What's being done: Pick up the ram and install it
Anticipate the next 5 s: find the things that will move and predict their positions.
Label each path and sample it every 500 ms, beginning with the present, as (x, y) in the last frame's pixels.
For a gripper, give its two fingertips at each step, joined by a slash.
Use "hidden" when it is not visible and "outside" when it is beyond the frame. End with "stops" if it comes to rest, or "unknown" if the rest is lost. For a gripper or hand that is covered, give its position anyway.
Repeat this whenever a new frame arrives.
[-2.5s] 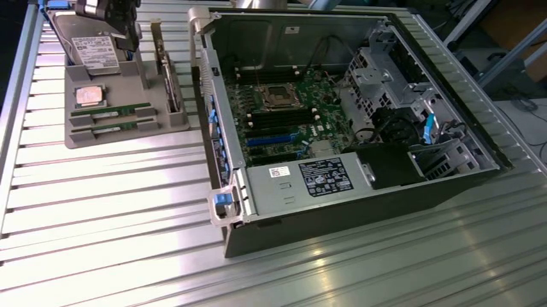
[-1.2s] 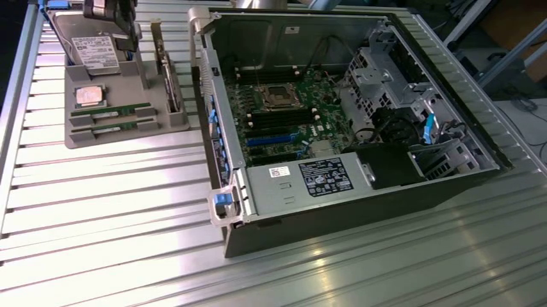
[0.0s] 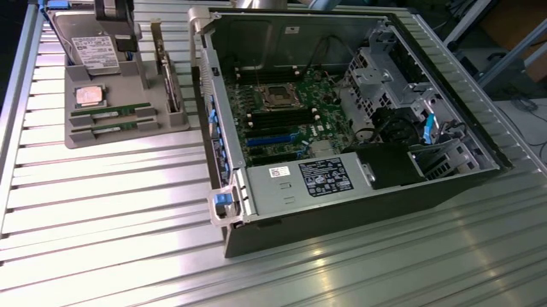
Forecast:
gripper: (122, 89)/(122, 89) (122, 89)/(122, 89) (123, 87)/(120, 92) (124, 84)/(119, 95) (124, 89)/(119, 99) (121, 92)/(116, 103) (121, 95)/(115, 106) (120, 98)/(115, 109) (120, 100)/(115, 110) stops

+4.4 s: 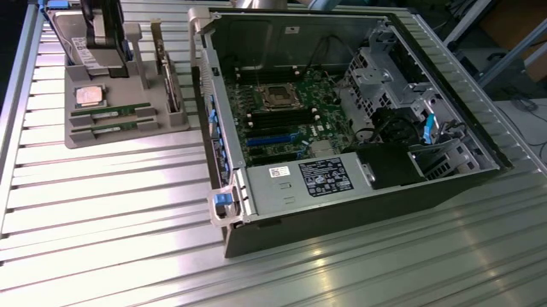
gripper: (120, 101)/(115, 112) (121, 103)/(116, 114) (121, 105)/(115, 116) (120, 107)/(115, 118) (120, 109)/(115, 120) (121, 111)/(116, 121) (121, 112)/(116, 122) (122, 113)/(116, 124) (122, 115)/(117, 126) stops

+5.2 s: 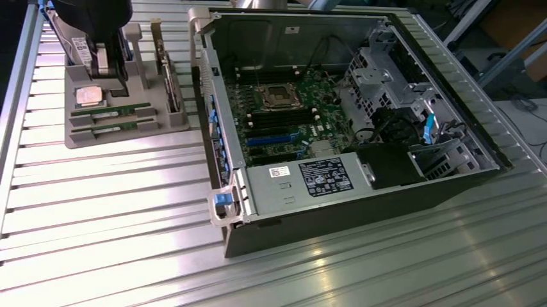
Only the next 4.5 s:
gripper: (124, 119)/(119, 129) (124, 119)/(119, 130) (124, 120)/(120, 131) (125, 121)/(120, 132) (125, 123)/(121, 133) (126, 124)/(121, 135) (126, 125)/(122, 136) stops

